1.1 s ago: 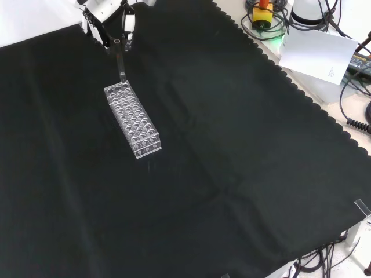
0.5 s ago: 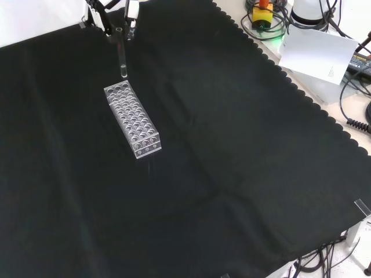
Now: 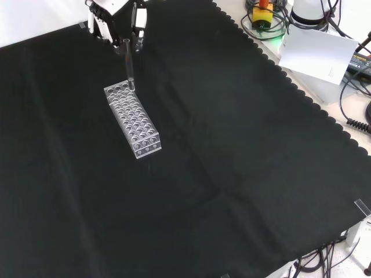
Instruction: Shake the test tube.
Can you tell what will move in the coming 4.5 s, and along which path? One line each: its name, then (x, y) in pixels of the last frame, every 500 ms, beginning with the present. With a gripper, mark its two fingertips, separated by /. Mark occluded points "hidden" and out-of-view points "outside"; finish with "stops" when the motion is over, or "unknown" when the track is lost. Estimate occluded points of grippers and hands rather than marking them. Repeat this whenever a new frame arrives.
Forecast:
clear glass test tube: (129, 65) (131, 67) (125, 50) (119, 34) (121, 46) (123, 60) (123, 70) (114, 56) (107, 34) (104, 24)
robot gripper: (120, 53)/(138, 50) (122, 55)/(139, 52) (116, 41)/(133, 38) (109, 26)/(125, 23) (111, 36)/(127, 33) (112, 49)/(130, 47) (112, 59)/(130, 56) (104, 46)/(121, 43) (96, 24)/(113, 22) (94, 15)/(110, 13)

